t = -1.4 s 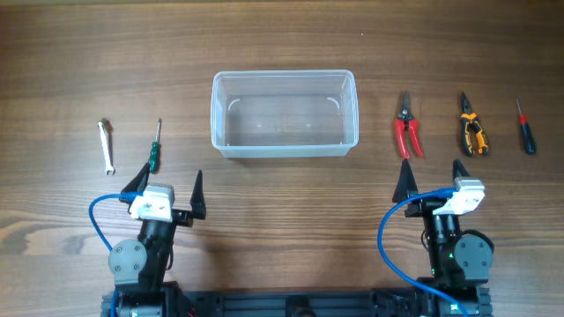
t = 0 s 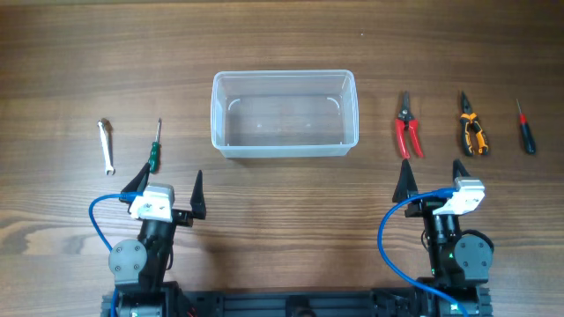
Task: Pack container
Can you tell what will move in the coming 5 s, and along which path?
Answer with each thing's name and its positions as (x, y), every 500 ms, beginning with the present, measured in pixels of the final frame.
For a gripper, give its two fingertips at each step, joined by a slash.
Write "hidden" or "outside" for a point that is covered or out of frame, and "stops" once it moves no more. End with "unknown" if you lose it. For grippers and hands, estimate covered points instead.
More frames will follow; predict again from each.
robot's right gripper: (406, 161)/(453, 160) (406, 161)/(453, 160) (406, 160)/(453, 161) (476, 151)/(533, 171) outside outside outside (524, 122)/outside (518, 131)/(559, 127) (512, 135)/(553, 132) (509, 135)/(550, 132)

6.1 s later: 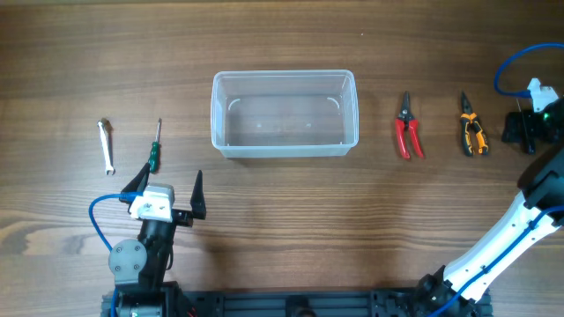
red and black screwdriver: (526, 131) (526, 131) (526, 131) (526, 131) (526, 131) (526, 131) (526, 131) (526, 131) (526, 130) (504, 74) (397, 50)
robot's right gripper: (505, 140)/(545, 139) (508, 135)/(549, 134) (508, 131)/(548, 130) (506, 131)/(547, 130) (506, 131)/(546, 130) (510, 130)/(539, 130) (516, 130)/(532, 130) (521, 130)/(528, 129) (523, 129)/(527, 129) (522, 80)/(527, 80) (374, 44)/(378, 40)

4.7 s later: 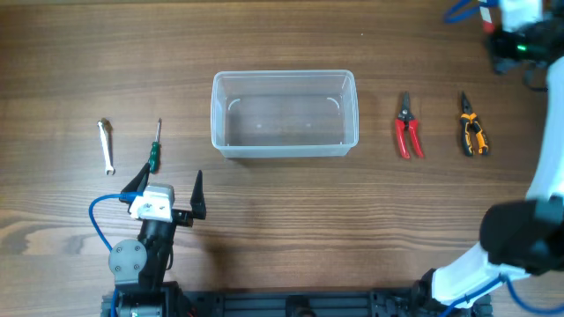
red and black screwdriver: (490, 37) (336, 59) (318, 82) (301, 104) (290, 118) stops
robot's right gripper: (483, 39)/(488, 37) (329, 66)/(331, 61) (296, 103)/(297, 98) (295, 117)/(296, 113) (289, 126)/(293, 112) (290, 117)/(303, 81) (392, 41)/(440, 1) (492, 77)/(549, 65) (495, 111)/(544, 109) (473, 131)/(515, 127) (480, 145)/(521, 145)

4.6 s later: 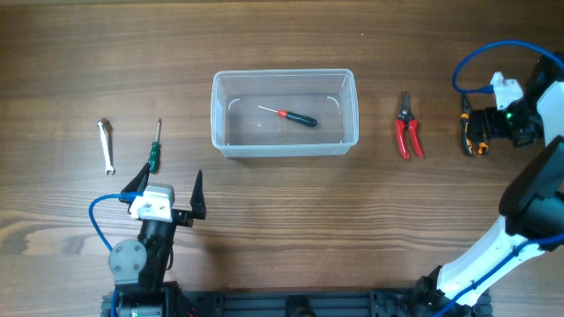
robot's right gripper: (469, 138)/(509, 134) (481, 143)/(522, 142) (483, 136)/(523, 135) (475, 137)/(514, 134) (467, 135)/(505, 130) (474, 135)/(496, 132) (474, 136)/(493, 134) (474, 135)/(493, 133) (471, 139)/(492, 137) (477, 138)/(486, 137) (484, 129)/(487, 129)

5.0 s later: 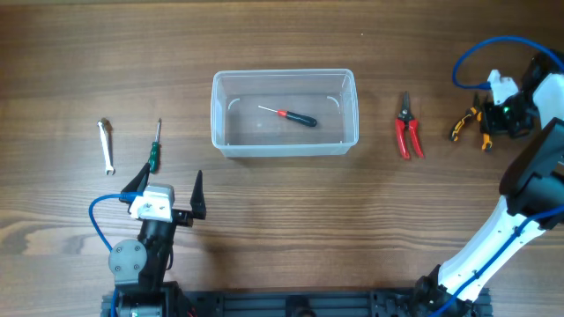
orange and black pliers: (474, 122) (472, 52) (359, 54) (284, 99) (271, 111) (269, 103) (272, 110) (276, 119) (280, 128) stops
robot's right gripper: (484, 129)/(487, 129) (493, 53)/(497, 52) (364, 44)/(366, 41) (287, 95)/(287, 92) (280, 103)/(281, 100) (280, 96)/(280, 92) (283, 103)/(283, 99) (286, 119)/(286, 116) (282, 128)/(289, 101) (307, 72)/(330, 36) (410, 66)/(453, 43)

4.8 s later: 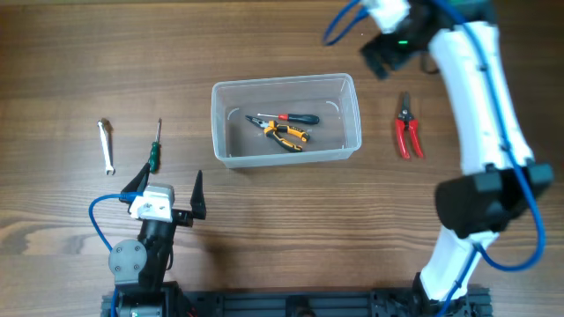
robot's right gripper: (374, 64)/(412, 35) (422, 85)/(464, 72) (406, 125)/(444, 118) (409, 119)/(447, 111) (418, 133)/(455, 127) (415, 137)/(451, 132) (413, 140)/(448, 135) (411, 138)/(446, 132) (407, 136)/(442, 127) (409, 135)/(445, 125) (413, 135)/(439, 128)

